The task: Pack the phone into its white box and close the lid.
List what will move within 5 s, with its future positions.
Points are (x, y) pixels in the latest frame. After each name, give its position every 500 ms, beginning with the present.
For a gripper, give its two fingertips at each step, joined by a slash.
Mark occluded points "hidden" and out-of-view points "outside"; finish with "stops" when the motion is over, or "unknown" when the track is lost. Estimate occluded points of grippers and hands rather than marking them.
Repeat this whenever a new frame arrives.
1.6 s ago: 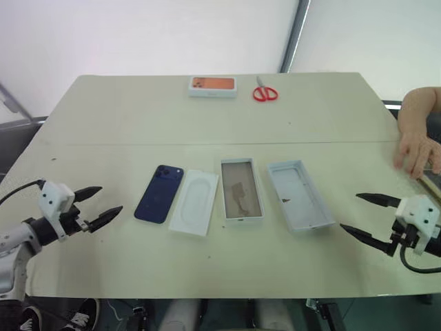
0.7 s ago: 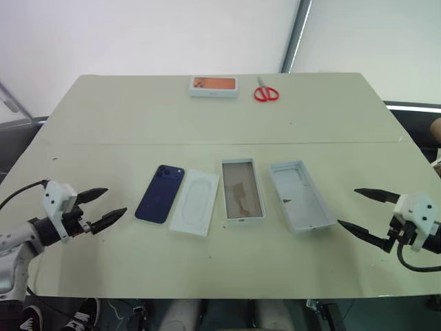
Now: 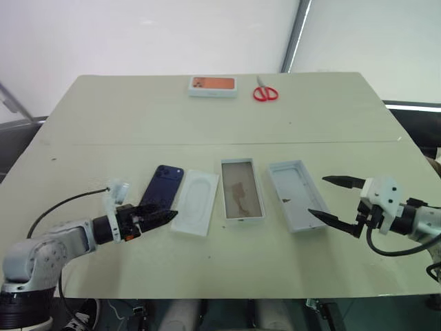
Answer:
white insert tray: (194, 202) (197, 202) (200, 202) (202, 203) (201, 193) (193, 179) (199, 175) (207, 175) (217, 187) (222, 195) (222, 197)
white box base with brown interior: (242, 190) (242, 190) (242, 190) (242, 190) (242, 190) (242, 189) (235, 192) (224, 199) stops
left gripper: (164, 205)/(178, 212) (180, 210)/(193, 212) (192, 215)/(202, 213) (189, 218)/(193, 216) (186, 208)/(189, 206) (180, 195)/(182, 194) (185, 191)/(187, 189) (193, 190)/(195, 189) (203, 200)/(205, 198) (208, 202)/(213, 201) (203, 196)/(214, 196)
right gripper: (322, 178)/(307, 209) (318, 176)/(304, 207) (316, 175)/(301, 205) (311, 176)/(297, 207) (279, 186)/(269, 219) (244, 204)/(244, 229) (238, 220)/(237, 224) (237, 214)/(236, 233) (257, 199)/(254, 227) (266, 188)/(261, 215) (256, 180)/(251, 205)

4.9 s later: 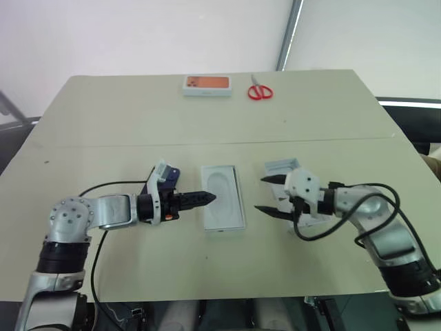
dark blue phone: (158, 194) (158, 194) (158, 194) (158, 194) (158, 194) (158, 194) (165, 195) (167, 196) (169, 195) (173, 189) (181, 179)
left gripper: (207, 198)/(217, 197) (189, 189)/(201, 192) (170, 179)/(185, 187) (147, 174)/(167, 184) (145, 184)/(160, 188) (145, 193)/(155, 191) (164, 196)/(174, 194) (178, 197)/(183, 196) (176, 201)/(180, 199) (181, 194)/(184, 192) (190, 183)/(193, 181)
right gripper: (260, 179)/(254, 206) (243, 182)/(239, 201) (227, 185)/(224, 195) (217, 178)/(216, 181) (198, 188)/(197, 192) (179, 196)/(179, 200) (181, 196)/(181, 200) (183, 196)/(183, 200) (184, 190)/(183, 195) (199, 174)/(194, 187) (223, 174)/(214, 201)

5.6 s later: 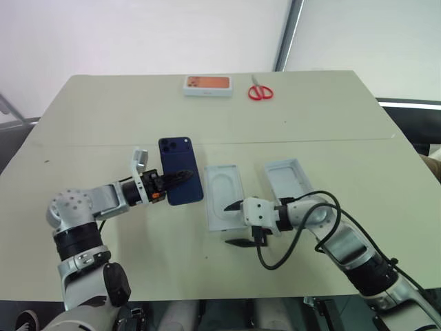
dark blue phone: (181, 171) (183, 174) (185, 174) (193, 180) (204, 186) (209, 190) stops
white insert tray: (225, 198) (225, 198) (212, 193) (212, 193) (212, 193) (212, 193) (212, 193) (212, 193) (212, 193) hidden hidden
white box base with brown interior: (224, 199) (224, 199) (212, 194) stops
left gripper: (192, 175)/(194, 173) (192, 178)/(195, 176) (194, 179)/(197, 177) (202, 185)/(205, 183) (212, 192)/(215, 191) (216, 195)/(220, 192) (216, 193)/(221, 191) (215, 192)/(222, 189) (213, 194)/(220, 191) (208, 195)/(216, 193) (203, 194)/(210, 192)
right gripper: (223, 210)/(225, 241) (222, 220)/(220, 230) (206, 213)/(204, 224) (218, 203)/(214, 220) (234, 190)/(228, 215) (239, 184)/(233, 211) (236, 182)/(230, 210) (233, 181)/(227, 208) (231, 179)/(225, 207) stops

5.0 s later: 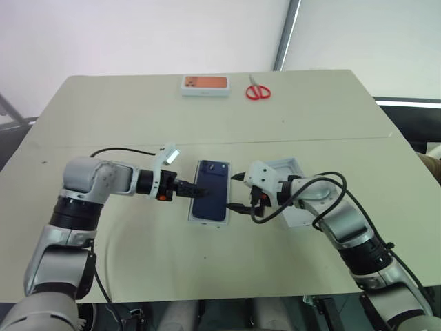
dark blue phone: (212, 192) (212, 192) (212, 192) (233, 196) (254, 199) stops
white box base with brown interior: (212, 194) (212, 194) (212, 194) (233, 197) (254, 201) stops
white box lid with blue phone picture: (300, 196) (300, 196) (300, 196) (305, 196) (309, 195) (309, 195) (309, 194) (315, 194) (330, 195) stops
left gripper: (203, 194)/(210, 192) (181, 183)/(184, 182) (186, 185)/(187, 184) (213, 192)/(214, 190) (234, 198)/(234, 197) (232, 196)/(233, 195) (222, 187)/(223, 186) (206, 175)/(207, 174) (190, 183)/(191, 182) (180, 176)/(189, 197) (178, 182)/(185, 208)
right gripper: (230, 178)/(225, 205) (232, 180)/(227, 200) (237, 193)/(236, 195) (254, 193)/(253, 195) (271, 192)/(271, 195) (271, 192)/(270, 195) (271, 190)/(270, 192) (277, 177)/(276, 180) (291, 185)/(290, 187) (302, 166)/(284, 185) (319, 184)/(302, 208)

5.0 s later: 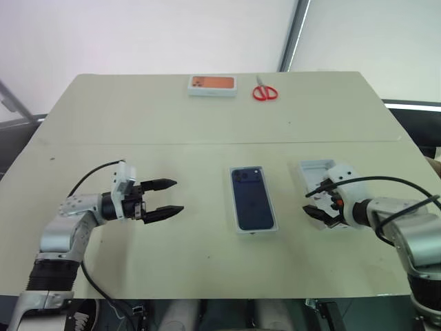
white box lid with blue phone picture: (331, 195) (329, 195) (325, 193) (307, 174) (253, 143) (239, 167) (225, 190) (226, 197) (235, 200) (244, 201) (246, 202)
left gripper: (178, 182)/(185, 208) (184, 183)/(192, 208) (186, 181)/(194, 206) (185, 178)/(195, 202) (182, 173)/(193, 193) (186, 180)/(193, 192) (191, 187)/(194, 191) (210, 192)/(211, 194) (226, 191)/(227, 193) (237, 192)/(237, 194) (224, 201)/(226, 203)
right gripper: (319, 184)/(302, 208) (311, 187)/(303, 202) (306, 194)/(304, 200) (290, 179)/(289, 181) (245, 147)/(244, 149) (230, 167)/(229, 169) (216, 186)/(214, 188) (228, 189)/(226, 190) (256, 185)/(252, 187) (276, 182)/(272, 185) (266, 186)/(265, 189)

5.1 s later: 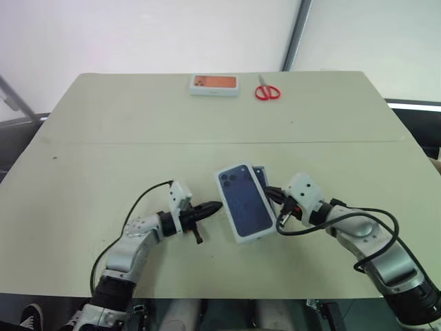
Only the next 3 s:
white box lid with blue phone picture: (246, 202) (255, 197) stops
left gripper: (222, 203)/(223, 205) (231, 193)/(232, 195) (234, 187)/(235, 189) (235, 177)/(236, 179) (238, 159)/(239, 161) (245, 184)/(247, 188) (192, 173)/(204, 191)
right gripper: (265, 187)/(263, 190) (272, 181)/(271, 183) (273, 179)/(272, 181) (270, 174)/(268, 176) (263, 162)/(262, 164) (259, 191)/(256, 197) (278, 173)/(262, 194)

